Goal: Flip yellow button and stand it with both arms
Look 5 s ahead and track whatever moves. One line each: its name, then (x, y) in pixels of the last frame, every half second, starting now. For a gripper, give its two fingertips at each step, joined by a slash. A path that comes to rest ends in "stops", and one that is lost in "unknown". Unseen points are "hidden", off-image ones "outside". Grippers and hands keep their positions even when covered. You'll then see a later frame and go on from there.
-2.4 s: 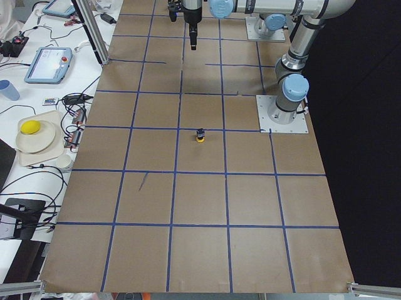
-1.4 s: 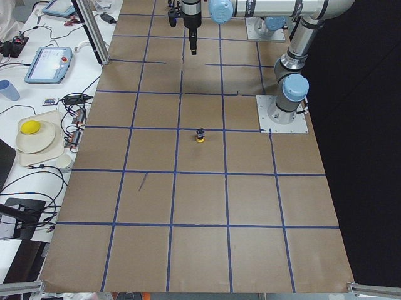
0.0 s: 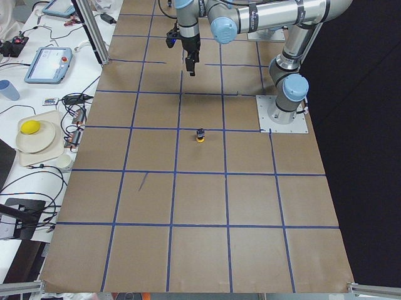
robot's left gripper: (193, 76)/(197, 63) (194, 101)/(200, 88) (195, 121)/(206, 109) (197, 127)/(210, 117) (198, 136)/(213, 127) (197, 137)/(213, 129) (193, 134)/(209, 128) (191, 136)/(208, 130) (193, 136)/(209, 131) (194, 136)/(209, 131) (198, 135)/(205, 133)

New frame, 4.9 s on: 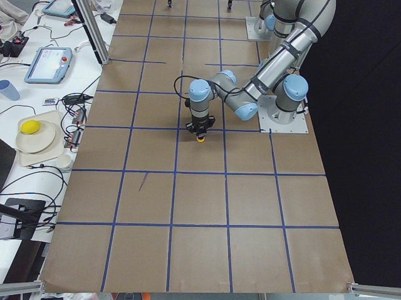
yellow push button with black body: (200, 135) (198, 132) (199, 105) (201, 73) hidden hidden hidden hidden hidden hidden hidden
robot's left gripper: (198, 135)/(205, 133) (195, 132)/(203, 130) (197, 109)/(203, 104) (199, 76)/(203, 70) (200, 38)/(201, 30) (199, 12)/(199, 2) outside stops

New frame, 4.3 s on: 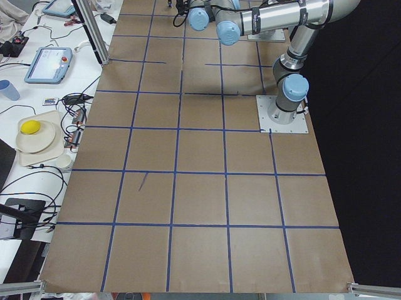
robot's left gripper: outside outside outside (199, 0)/outside (200, 1)/outside (200, 9)/outside (199, 35)/(200, 16) (196, 46)/(198, 29) stops

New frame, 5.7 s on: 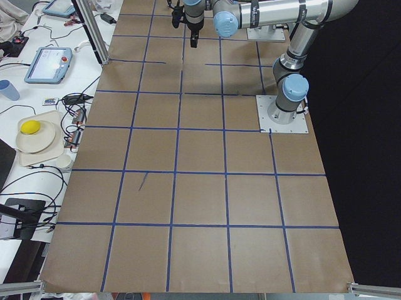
robot's left gripper: (195, 48)/(197, 31) (195, 54)/(197, 39) (196, 59)/(197, 46) (195, 55)/(195, 43) (194, 54)/(193, 41) (192, 52)/(193, 40) stops
robot's right gripper: outside (196, 0)/outside (197, 3)/(192, 1) (198, 3)/(193, 2) (203, 3)/(193, 0) outside outside outside outside outside outside

